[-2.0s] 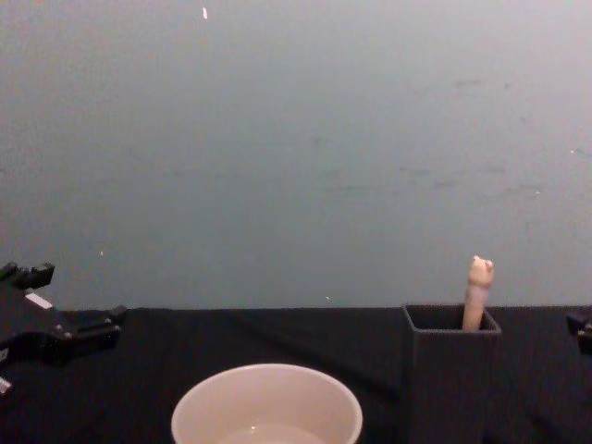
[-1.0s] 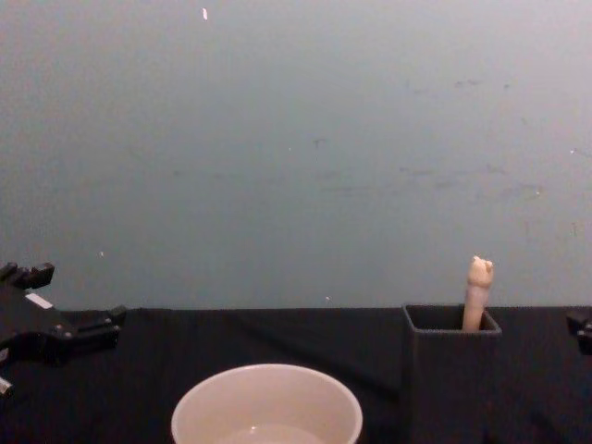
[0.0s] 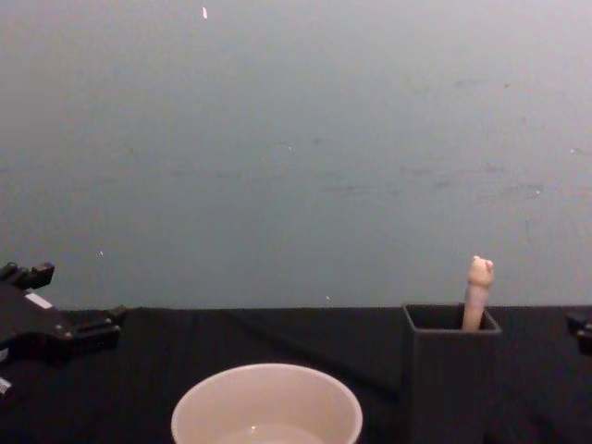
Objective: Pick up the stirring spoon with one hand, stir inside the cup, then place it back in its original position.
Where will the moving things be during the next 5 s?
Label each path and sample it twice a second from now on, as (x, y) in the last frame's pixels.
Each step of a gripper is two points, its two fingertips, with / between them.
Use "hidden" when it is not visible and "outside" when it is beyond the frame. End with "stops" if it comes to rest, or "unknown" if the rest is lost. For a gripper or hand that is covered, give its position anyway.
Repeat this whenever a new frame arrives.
metal spoon with beige bear handle: (467, 350) (467, 350) (467, 350) (467, 350) (467, 350) (467, 350) (469, 349) (474, 311) (479, 229) (477, 154) (385, 173)
robot's right gripper: (578, 321)/outside (559, 292)/outside (502, 303)/(564, 273) (454, 301)/(518, 279) (445, 295)/(510, 276) (447, 294)/(507, 276) (461, 289)/(493, 280) (471, 286)/(485, 282) (471, 229)/(485, 226) (496, 68)/(511, 69) (394, 92)/(407, 89)

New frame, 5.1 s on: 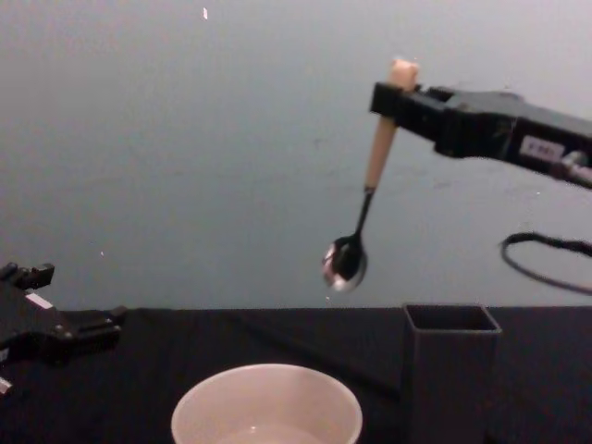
metal spoon with beige bear handle: (373, 176) (313, 268) (293, 334) (280, 357) (292, 357) (293, 367) (275, 388) (269, 374) (288, 362) (296, 368) (276, 384)
robot's right gripper: (378, 100)/(391, 97) (304, 209)/(317, 201) (282, 274)/(296, 264) (269, 293)/(283, 282) (273, 290)/(287, 280) (311, 303)/(324, 292) (269, 318)/(284, 306) (254, 302)/(269, 293) (276, 295)/(290, 286) (303, 300)/(317, 291) (267, 330)/(282, 319)

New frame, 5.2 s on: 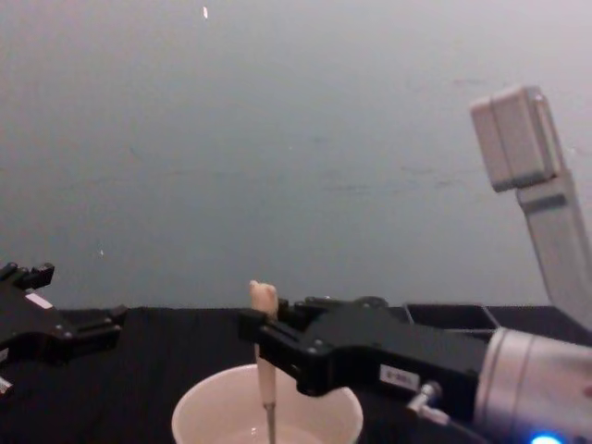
metal spoon with beige bear handle: (268, 390) (248, 371) (271, 355) (295, 358) (271, 373) (250, 381) (245, 361) (270, 351) (295, 356) (299, 381) (262, 373)
robot's right gripper: (249, 320)/(265, 310) (232, 300)/(247, 292) (255, 288)/(270, 281) (281, 291)/(295, 284) (285, 306)/(299, 298) (227, 311)/(243, 303) (229, 289)/(244, 283) (256, 283)/(271, 277) (281, 287)/(295, 281) (282, 309)/(297, 302) (228, 313)/(244, 306)

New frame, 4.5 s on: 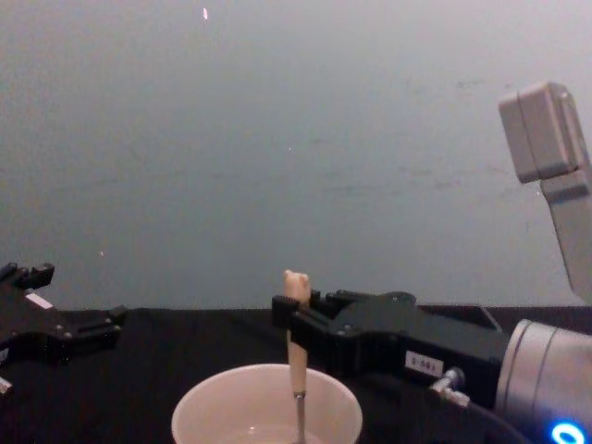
metal spoon with beige bear handle: (299, 381) (262, 373) (248, 364) (267, 354) (292, 293) (361, 188) (446, 166) (470, 215) (455, 269) (452, 315) (452, 335)
robot's right gripper: (282, 309)/(297, 302) (228, 313)/(244, 306) (235, 289)/(250, 283) (251, 289)/(266, 283) (272, 227)/(287, 222) (360, 87)/(375, 85) (461, 80)/(476, 79) (474, 137)/(489, 135) (446, 202)/(461, 200) (450, 247)/(465, 245) (451, 271)/(466, 269)

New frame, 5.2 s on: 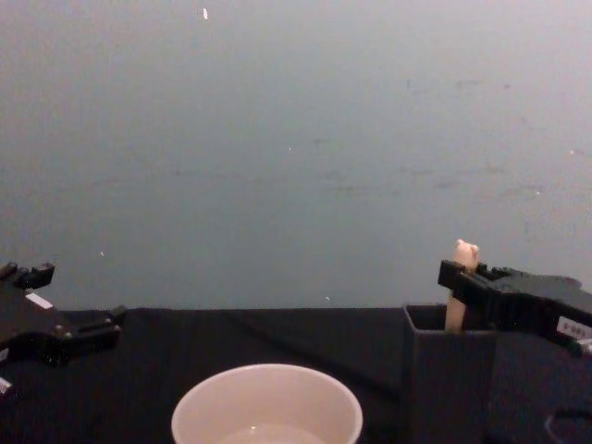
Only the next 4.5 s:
metal spoon with beige bear handle: (451, 339) (457, 342) (460, 345) (464, 347) stops
robot's right gripper: (450, 273)/(465, 272) (447, 273)/(467, 270) (429, 273)/(480, 267) (432, 228)/(499, 223) (544, 196)/outside (537, 330)/outside (534, 340)/outside stops

